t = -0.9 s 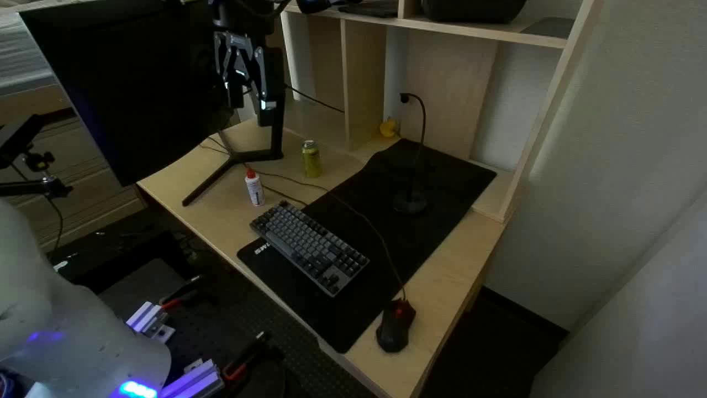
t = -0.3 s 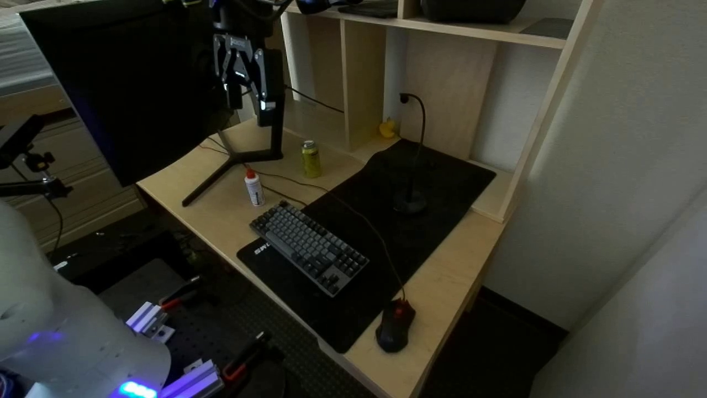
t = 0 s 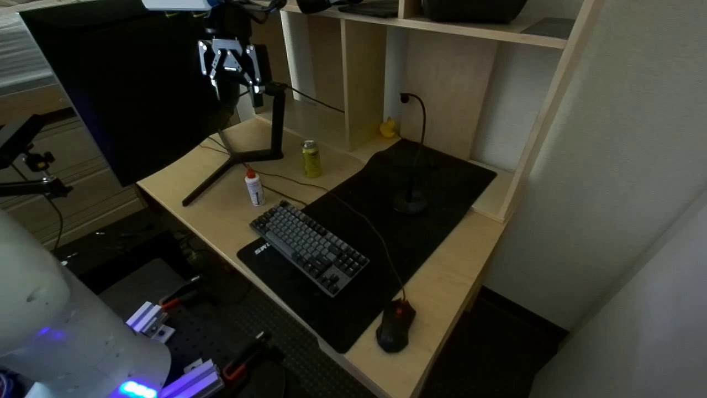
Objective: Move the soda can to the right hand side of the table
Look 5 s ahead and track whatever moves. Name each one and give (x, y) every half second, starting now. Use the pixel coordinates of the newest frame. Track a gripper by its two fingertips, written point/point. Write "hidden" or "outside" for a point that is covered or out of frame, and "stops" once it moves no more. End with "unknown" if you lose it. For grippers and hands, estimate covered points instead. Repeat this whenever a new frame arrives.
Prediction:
gripper: (260, 107)/(227, 101) (260, 96)/(229, 93) (285, 125)/(262, 114) (287, 128)/(264, 117) (299, 137)/(280, 126) (301, 136)/(283, 125) (312, 144)/(297, 131) (313, 148)/(298, 135) (318, 156)/(303, 143) stops

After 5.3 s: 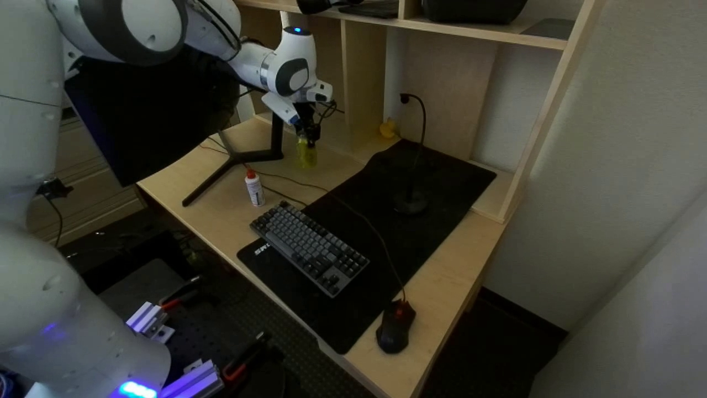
yellow soda can: (307, 149) (310, 118) (324, 121) (358, 140) (386, 165) (424, 182) (452, 193) (461, 203) (472, 213) (479, 218) (481, 218)
gripper: (312, 147)/(301, 137) (315, 110)/(304, 97) (334, 115)/(327, 97) (360, 136)/(358, 116) (395, 174)/(397, 152) (426, 184)/(431, 166) (454, 185)/(462, 167) (463, 208)/(476, 192) (472, 219)/(488, 205) (475, 218)/(492, 204) (472, 216)/(495, 198)

